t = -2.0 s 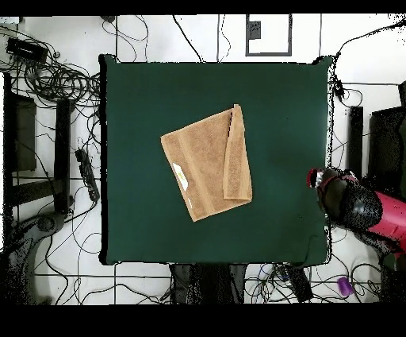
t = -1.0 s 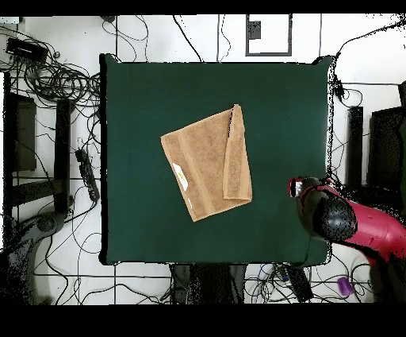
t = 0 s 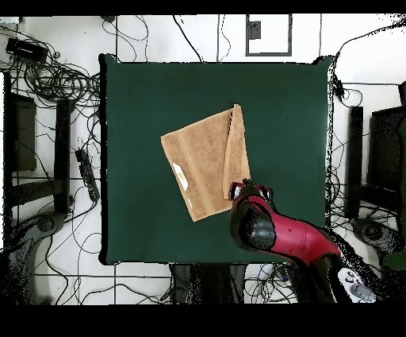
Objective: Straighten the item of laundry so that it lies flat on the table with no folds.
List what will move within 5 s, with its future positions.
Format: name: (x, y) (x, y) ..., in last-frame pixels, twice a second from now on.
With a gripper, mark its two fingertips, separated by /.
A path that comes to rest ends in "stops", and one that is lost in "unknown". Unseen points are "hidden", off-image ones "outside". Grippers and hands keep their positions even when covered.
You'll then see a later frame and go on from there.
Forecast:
gripper: (250, 181)/(250, 181) (237, 186)/(237, 186) (224, 190)/(224, 190) (216, 190)/(227, 194) (216, 189)/(227, 193) (226, 184)/(238, 189) (247, 185)/(259, 190) (244, 188)/(256, 193) (240, 192)/(251, 196) (239, 187)/(250, 191) (235, 185)/(246, 189)

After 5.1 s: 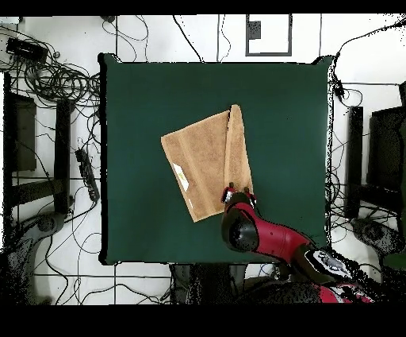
gripper: (235, 185)/(246, 189) (239, 185)/(240, 185) (239, 184)/(239, 184) (244, 185)/(244, 185) (258, 189)/(258, 189) (261, 189)/(261, 189) (257, 186)/(268, 188) (255, 185)/(266, 187) (243, 182)/(255, 184) (226, 175)/(239, 176) (235, 169)/(235, 169)

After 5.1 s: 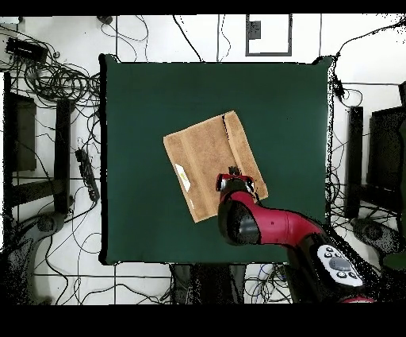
gripper: (236, 168)/(236, 168) (234, 170)/(234, 170) (225, 175)/(225, 175) (224, 175)/(224, 175) (225, 176)/(225, 176) (238, 177)/(238, 177) (243, 177)/(243, 177) (236, 183)/(236, 183) stops

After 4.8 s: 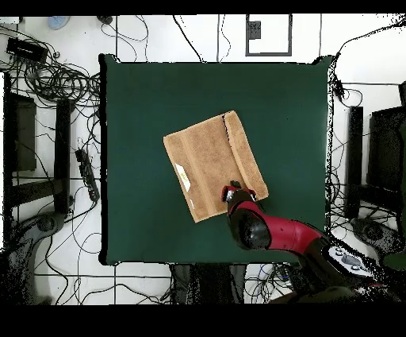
tan towel: (216, 167) (216, 167) (216, 167) (216, 167) (216, 167) (216, 166) (219, 165) (224, 163) stops
gripper: (236, 183)/(236, 183) (237, 183)/(237, 183) (238, 183)/(238, 183) (240, 183)/(240, 183) (241, 182)/(241, 182) (245, 182)/(245, 182) (260, 183)/(260, 183) (273, 181)/(273, 181) (279, 177)/(279, 177) (284, 175)/(284, 175) (287, 174)/(301, 174)

